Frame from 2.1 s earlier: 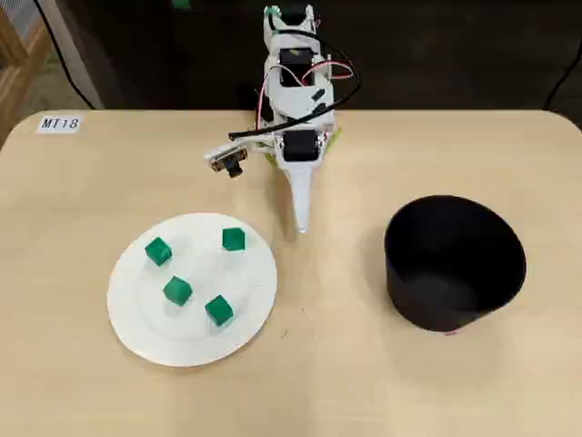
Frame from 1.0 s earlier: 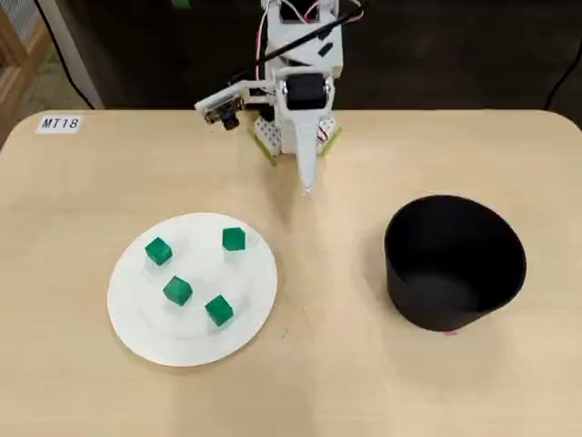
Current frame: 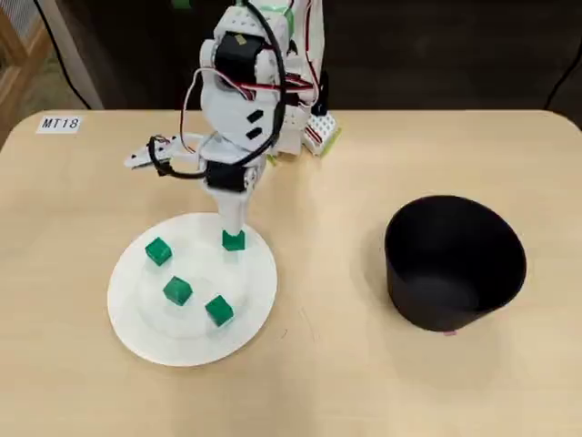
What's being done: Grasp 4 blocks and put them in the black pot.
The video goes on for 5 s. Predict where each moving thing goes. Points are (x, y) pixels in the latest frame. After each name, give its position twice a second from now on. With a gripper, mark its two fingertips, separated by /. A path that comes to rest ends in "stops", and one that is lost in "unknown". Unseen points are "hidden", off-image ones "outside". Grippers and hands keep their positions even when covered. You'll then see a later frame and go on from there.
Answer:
white gripper: (234, 234)/(235, 231) (209, 244)/(211, 241) (210, 247)/(211, 244) (217, 250)/(219, 246) (220, 251)/(222, 248) (222, 253)/(223, 249) (222, 253)/(224, 249) (210, 260)/(219, 248) (193, 273)/(210, 254) (179, 287)/(199, 264) (167, 299)/(191, 272)

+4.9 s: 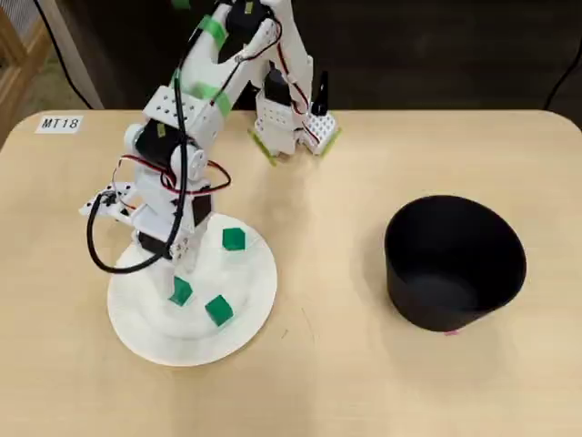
green cube: (177, 290) (178, 289) (178, 285) (170, 280) (165, 280) (161, 279) (161, 279) (160, 282) (158, 293) (413, 212) (451, 231)
white gripper: (166, 299)/(190, 272) (171, 299)/(192, 272) (172, 299)/(193, 273) (172, 291)/(184, 279) (152, 302)/(178, 277) (143, 295)/(175, 265) (145, 294)/(176, 262) (143, 296)/(172, 270) (144, 307)/(166, 285) (401, 214)/(429, 221) (371, 236)/(397, 238)

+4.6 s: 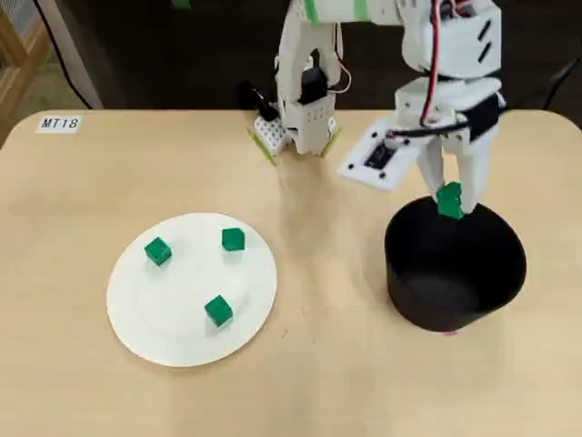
green cube: (450, 200) (451, 235) (451, 270) (452, 305) stops
green cube: (219, 310) (219, 310) (219, 310) (219, 310) (219, 310) (219, 310) (213, 320) (416, 253) (453, 250) (434, 268) (428, 274)
white gripper: (438, 200)/(467, 211) (361, 241)/(386, 242) (283, 282)/(306, 273) (206, 323)/(225, 304) (207, 325)/(234, 300) (208, 321)/(231, 299) (202, 330)/(224, 311) (404, 255)/(434, 262) (365, 244)/(387, 250) (252, 253)/(262, 251) (230, 230)/(233, 226)

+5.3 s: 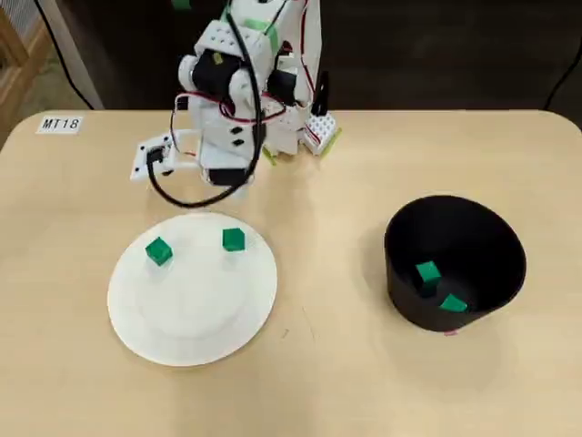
green cube: (234, 239) (230, 240) hidden hidden (220, 238) (216, 239) (199, 231) stops
white gripper: (238, 200)/(241, 197) (240, 232)/(242, 227) (237, 253)/(241, 240) (232, 266)/(239, 241) (216, 268)/(230, 239) (204, 264)/(228, 235) (204, 250)/(213, 240) (233, 274)/(237, 263) (162, 274)/(194, 238) (128, 290)/(171, 250) (130, 280)/(175, 245)

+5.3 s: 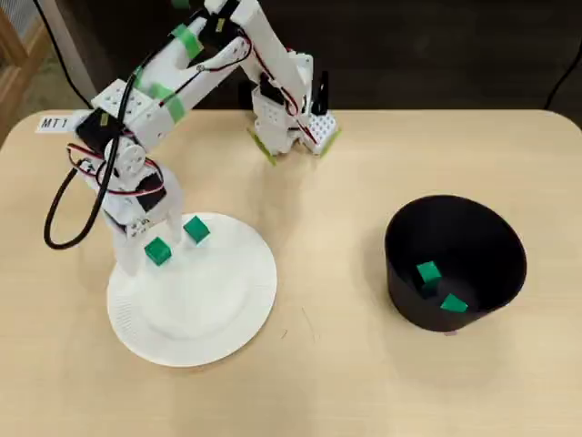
green cube: (195, 229) (195, 229) (195, 229) (195, 229) (195, 229) (195, 229) (195, 229) (197, 231) (203, 239) (210, 247) (214, 252)
green cube: (158, 251) (164, 246) (232, 286) (298, 293) (360, 289) (410, 285) stops
white gripper: (132, 275)/(177, 241) (151, 259)/(179, 237) (221, 300)/(241, 284) (226, 287)/(241, 275) (213, 257)/(222, 249) (195, 235)/(206, 227) (169, 246)/(201, 222) (175, 240)/(211, 216) (181, 254)/(216, 226) (187, 268)/(220, 237) (194, 272)/(221, 244)

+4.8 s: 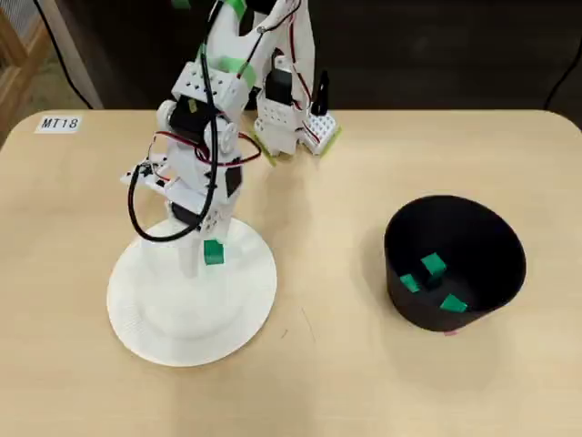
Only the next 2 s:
white gripper: (190, 277)/(223, 243) (199, 265)/(218, 246) (207, 254)/(214, 249) (191, 274)/(214, 249) (182, 279)/(212, 248)

